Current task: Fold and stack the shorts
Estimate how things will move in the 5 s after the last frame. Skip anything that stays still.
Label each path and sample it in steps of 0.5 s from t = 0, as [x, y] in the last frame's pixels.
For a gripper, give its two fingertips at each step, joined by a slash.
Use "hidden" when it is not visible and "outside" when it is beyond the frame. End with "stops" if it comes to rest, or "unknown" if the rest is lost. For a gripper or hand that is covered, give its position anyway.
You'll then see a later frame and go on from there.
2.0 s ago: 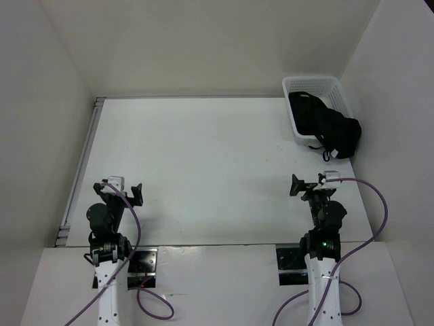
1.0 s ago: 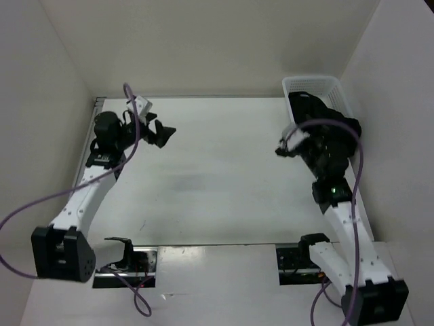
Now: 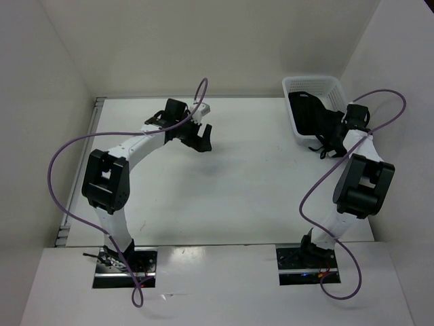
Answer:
black shorts: [324, 125] [325, 125] [325, 125] [324, 123] [324, 124] [308, 109] [264, 98] [200, 127] [199, 155] [199, 155] [198, 138]
robot's left gripper: [197, 141]/[211, 149] [195, 140]/[210, 149] [193, 143]/[208, 151] [193, 143]/[208, 151] [193, 143]/[208, 151] [193, 143]/[208, 151] [178, 124]/[195, 132] [142, 114]/[163, 118] [144, 140]/[164, 144] [143, 167]/[162, 171] [156, 169]/[156, 169]
robot's right gripper: [336, 144]/[337, 144] [334, 134]/[334, 134] [334, 130]/[353, 139] [337, 133]/[345, 137] [341, 133]/[342, 133] [328, 104]/[329, 104] [259, 57]/[260, 57] [237, 100]/[246, 102] [248, 111]/[260, 111] [237, 123]/[250, 123] [234, 130]/[234, 130]

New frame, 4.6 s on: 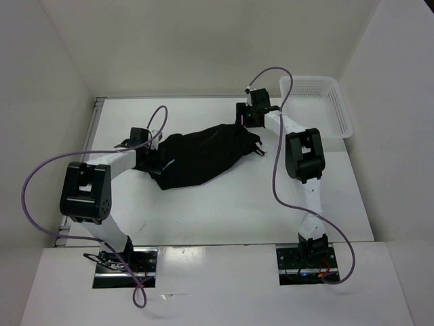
black shorts: [199, 155] [198, 135] [196, 114] [199, 127] [203, 151] [204, 165] stops
robot's left gripper: [145, 169]/[161, 172] [156, 168]/[156, 168] [137, 126]/[137, 126] [107, 95]/[107, 95] [118, 78]/[118, 78] [144, 121]/[160, 123] [157, 167]/[172, 172] [149, 178]/[164, 182] [156, 171]/[156, 171] [143, 157]/[158, 159] [148, 200]/[163, 207]
robot's right gripper: [235, 125]/[248, 125] [235, 129]/[235, 129] [245, 87]/[245, 87] [266, 76]/[266, 76] [264, 80]/[264, 80] [245, 123]/[262, 120] [258, 140]/[271, 136] [258, 157]/[268, 153] [265, 173]/[265, 173] [265, 189]/[274, 178] [260, 183]/[264, 168]

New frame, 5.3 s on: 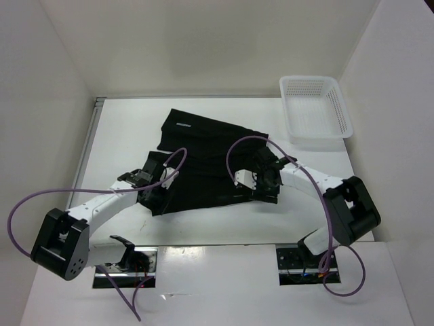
black shorts: [205, 166] [205, 166] [204, 175] [203, 176] stops
robot's left gripper: [150, 204]/[163, 212] [159, 210]/[159, 210] [152, 213]/[160, 217] [146, 142]/[160, 144] [156, 145]/[168, 146] [164, 146]/[164, 146] [144, 161]/[156, 162] [160, 125]/[171, 127] [159, 126]/[170, 127] [163, 129]/[172, 130] [168, 130]/[168, 130]
robot's right gripper: [268, 201]/[269, 187] [267, 192]/[267, 192] [265, 210]/[260, 191] [243, 158]/[252, 143] [254, 155]/[266, 148] [256, 150]/[268, 143] [251, 137]/[263, 130] [253, 132]/[262, 128] [256, 141]/[265, 137] [256, 147]/[266, 141] [258, 146]/[264, 142]

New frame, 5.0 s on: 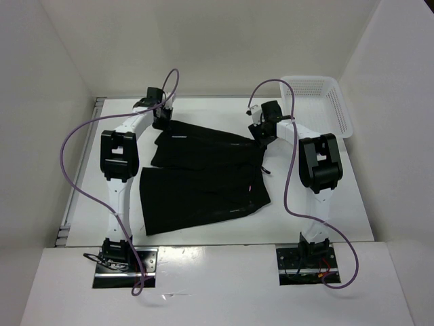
black shorts: [200, 177] [200, 173] [200, 168] [200, 175] [200, 188] [201, 194] [201, 195] [201, 195] [201, 188] [200, 152] [200, 149]
robot's left gripper: [168, 130]/[168, 130] [168, 121]/[168, 121] [157, 107]/[157, 107] [147, 135]/[147, 135] [148, 185]/[148, 185] [144, 207]/[150, 208] [143, 204]/[152, 205] [147, 209]/[150, 209] [155, 202]/[155, 202] [156, 148]/[156, 148] [150, 147]/[153, 146]
robot's right gripper: [258, 146]/[264, 142] [261, 143]/[261, 143] [259, 122]/[259, 122] [258, 138]/[258, 138] [256, 177]/[256, 176] [253, 187]/[255, 173] [248, 190]/[250, 176] [253, 191]/[253, 184] [251, 190]/[251, 190] [246, 158]/[246, 156] [243, 161]/[247, 151]

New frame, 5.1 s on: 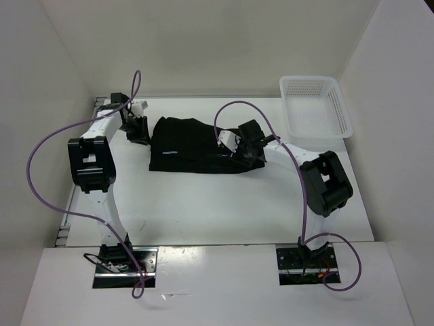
robot's left gripper: [149, 144]/[152, 144] [153, 148]/[158, 147] [150, 147]/[158, 146] [158, 146]/[158, 146] [150, 139]/[150, 139] [149, 129]/[149, 129] [153, 166]/[153, 166] [148, 175]/[152, 174] [144, 142]/[151, 141] [158, 138]/[165, 138] [155, 134]/[165, 134]
robot's right gripper: [243, 162]/[247, 151] [243, 162]/[248, 151] [244, 163]/[248, 151] [246, 160]/[247, 157] [249, 155]/[249, 155] [251, 124]/[251, 124] [254, 156]/[255, 155] [246, 164]/[249, 152] [221, 151]/[221, 150] [222, 152]/[222, 152] [223, 157]/[223, 156]

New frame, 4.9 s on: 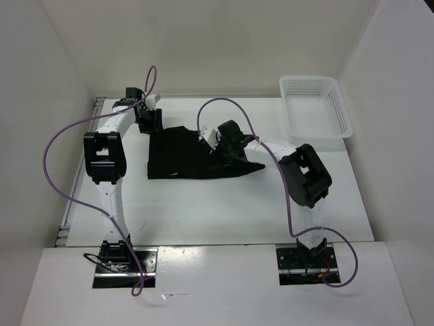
black shorts: [201, 155] [201, 155] [200, 154] [198, 154] [197, 154] [197, 154] [197, 154] [197, 154] [197, 152] [195, 143] [196, 150]
robot's left gripper: [156, 134]/[164, 134] [160, 136]/[164, 135] [161, 128]/[161, 128] [153, 126]/[153, 126] [146, 127]/[157, 128] [141, 157]/[151, 155] [145, 163]/[154, 161] [151, 163]/[152, 163] [151, 159]/[151, 159] [143, 108]/[143, 108] [145, 159]/[145, 159]
robot's right gripper: [222, 155]/[223, 155] [223, 157]/[223, 157] [224, 163]/[224, 163] [227, 164]/[227, 164] [226, 153]/[228, 149] [252, 154]/[262, 148] [250, 165]/[262, 157] [252, 165]/[258, 161] [253, 162]/[253, 162] [246, 104]/[246, 104] [253, 151]/[253, 151]

